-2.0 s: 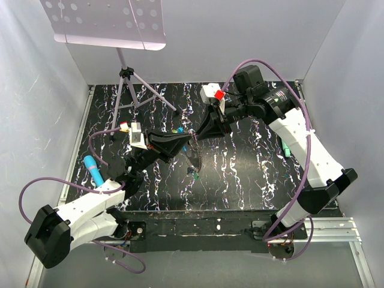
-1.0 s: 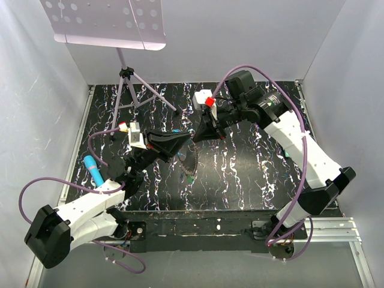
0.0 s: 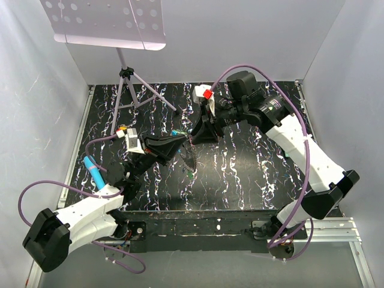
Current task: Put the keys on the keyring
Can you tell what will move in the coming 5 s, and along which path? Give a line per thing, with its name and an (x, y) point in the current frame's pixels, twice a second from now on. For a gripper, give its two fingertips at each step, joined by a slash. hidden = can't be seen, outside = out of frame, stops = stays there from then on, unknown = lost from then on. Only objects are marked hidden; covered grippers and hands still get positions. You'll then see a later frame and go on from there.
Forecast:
large metal keyring with blue handle: (187, 153) (188, 154) (188, 153) (188, 154) (187, 154) (185, 152) (188, 155) (190, 155) (198, 155) (201, 151) (200, 154)
black-headed key: (191, 140) (192, 140) (191, 142) (191, 143) (190, 145) (188, 145) (190, 147) (193, 149) (202, 149) (205, 143) (204, 143)
robot's left gripper: (185, 135)/(185, 136) (186, 137)/(186, 138) (185, 137)/(186, 138) (184, 136)/(185, 137) (184, 136)/(185, 137) (184, 136)/(185, 137) (185, 137)/(185, 138) (185, 137)/(186, 139) (173, 126)/(184, 148) (186, 136)/(191, 153) (197, 135)/(199, 144)
robot's right gripper: (191, 142)/(190, 135) (192, 140)/(191, 134) (192, 140)/(191, 135) (191, 139)/(191, 139) (191, 144)/(191, 144) (192, 147)/(190, 138) (189, 143)/(188, 138) (189, 142)/(189, 142) (202, 142)/(202, 142) stops

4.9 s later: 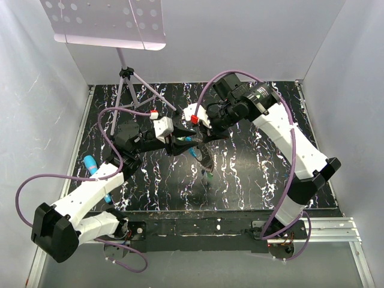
large metal keyring with blue handle: (200, 154) (200, 156) (200, 149) (197, 153) (204, 124) (196, 145) (205, 139) (203, 136) (201, 136) stops
black-headed key: (203, 143) (205, 144) (205, 144) (198, 142) (200, 128) (204, 130) (206, 131) (208, 129) (204, 130) (203, 129) (202, 132)
robot's left gripper: (196, 134)/(198, 142) (202, 139)/(203, 145) (202, 141)/(203, 143) (195, 135)/(196, 136) (198, 116)/(198, 117) (201, 120)/(201, 121) (204, 121)/(204, 122) (202, 119)/(202, 120) (201, 118)/(201, 119) stops
robot's right gripper: (203, 142)/(203, 142) (203, 142)/(203, 142) (203, 142)/(203, 142) (212, 128)/(210, 116) (215, 137)/(212, 127) (217, 120)/(213, 114) (210, 119)/(209, 116) (208, 120)/(207, 118) (206, 122)/(206, 120) (206, 121)/(206, 121) (202, 125)/(202, 125)

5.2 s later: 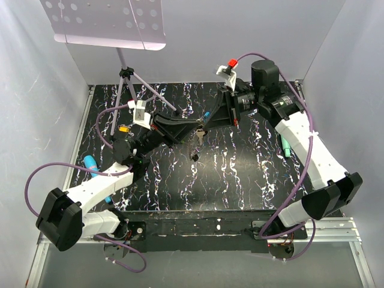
large metal keyring with blue handle: (199, 133) (194, 140) (191, 137) (192, 139) (193, 141) (194, 143) (193, 142) (193, 143) (194, 143) (194, 145) (199, 149)
black-headed key: (200, 134) (199, 130) (194, 124) (195, 126) (196, 127) (197, 128) (196, 128) (196, 129) (197, 130) (198, 133) (205, 141)
robot's left gripper: (198, 120)/(198, 121) (196, 118)/(196, 119) (192, 117)/(192, 118) (197, 124)/(198, 125) (197, 125)/(197, 126) (193, 122)/(193, 123) (189, 118)/(190, 119) (194, 124)/(194, 126) (194, 125)/(194, 126) (194, 125)/(194, 126) (183, 121)/(190, 142)
robot's right gripper: (202, 128)/(202, 128) (202, 127)/(201, 125) (206, 129)/(205, 121) (206, 132)/(203, 122) (201, 132)/(200, 128) (198, 132)/(198, 132) (191, 133)/(191, 133) (202, 132)/(200, 121) (195, 133)/(194, 129) (194, 131)/(194, 131) (201, 136)/(201, 136)

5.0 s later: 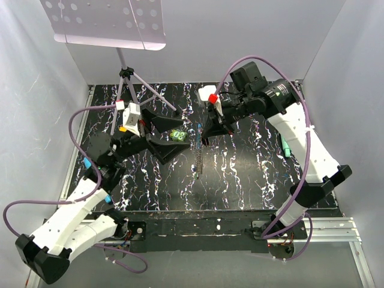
large metal keyring with blue handle: (199, 149) (199, 150) (198, 152) (198, 153) (198, 153) (195, 151) (192, 140) (192, 136) stops
black-headed key: (205, 141) (204, 140) (203, 138) (202, 137) (201, 138) (195, 136) (193, 134) (193, 133) (193, 131) stops
robot's left gripper: (183, 121)/(190, 142) (190, 132)/(194, 148) (198, 133)/(201, 143) (199, 134)/(201, 138) (199, 136)/(200, 138) (193, 135)/(193, 136) (189, 121)/(189, 123) (190, 122)/(190, 123) (191, 121)/(191, 122) (190, 120)/(190, 121) (188, 119)/(189, 120)
robot's right gripper: (201, 136)/(201, 136) (201, 138)/(201, 138) (200, 138)/(200, 138) (200, 138)/(200, 138) (200, 139)/(200, 139) (211, 132)/(208, 121) (209, 133)/(205, 123) (200, 126)/(198, 120) (197, 125)/(196, 121) (194, 123)/(194, 123) (192, 125)/(192, 125)

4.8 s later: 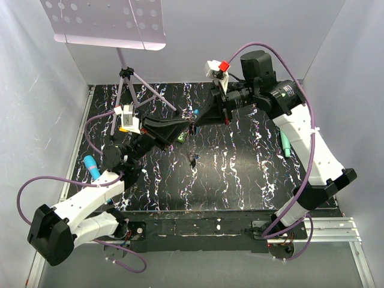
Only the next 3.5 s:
large metal keyring with blue handle: (191, 134) (188, 137) (208, 139) (227, 123) (207, 114) (194, 107) stops
black-headed key: (193, 129) (194, 130) (213, 131) (231, 122) (230, 128) (218, 119) stops
robot's left gripper: (188, 119)/(189, 120) (188, 120)/(189, 121) (213, 122)/(213, 122) (226, 111)/(226, 111) (196, 94)/(197, 94) (180, 95)/(192, 93) (141, 111)/(163, 116) (122, 142)/(145, 147)
robot's right gripper: (193, 123)/(193, 123) (195, 127)/(195, 122) (237, 138)/(239, 129) (256, 144)/(261, 138) (253, 148)/(259, 142) (253, 149)/(258, 143) (260, 137)/(273, 130) (264, 134)/(279, 129)

